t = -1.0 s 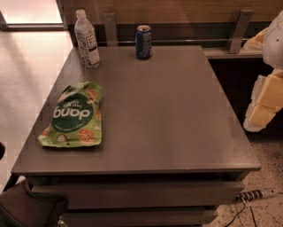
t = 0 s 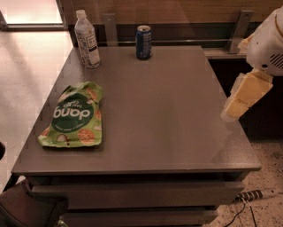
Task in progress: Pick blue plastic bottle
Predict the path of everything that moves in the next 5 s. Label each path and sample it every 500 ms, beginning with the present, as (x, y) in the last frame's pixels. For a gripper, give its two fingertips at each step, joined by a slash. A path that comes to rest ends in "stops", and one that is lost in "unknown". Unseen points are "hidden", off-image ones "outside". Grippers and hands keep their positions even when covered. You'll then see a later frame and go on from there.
robot gripper: (227, 117)/(241, 45) (197, 118)/(225, 61) (176, 114)/(209, 69) (172, 79)/(214, 34) (170, 62)/(218, 19) (163, 56)/(212, 14) (142, 55)/(185, 15) (123, 53)/(161, 15) (103, 51)/(138, 15) (90, 56)/(123, 23) (78, 58)/(111, 28)

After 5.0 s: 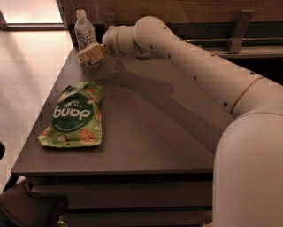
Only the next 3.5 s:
clear plastic bottle with white cap: (88, 41) (88, 41) (87, 41) (84, 42) (82, 42) (82, 40) (81, 32) (80, 27)
robot gripper: (78, 58)/(111, 28) (68, 55)/(101, 26) (69, 47)/(92, 27) (71, 40)/(82, 30) (71, 39)/(79, 31) (70, 37)/(78, 28) (69, 29)/(77, 20) (68, 24)/(76, 14)

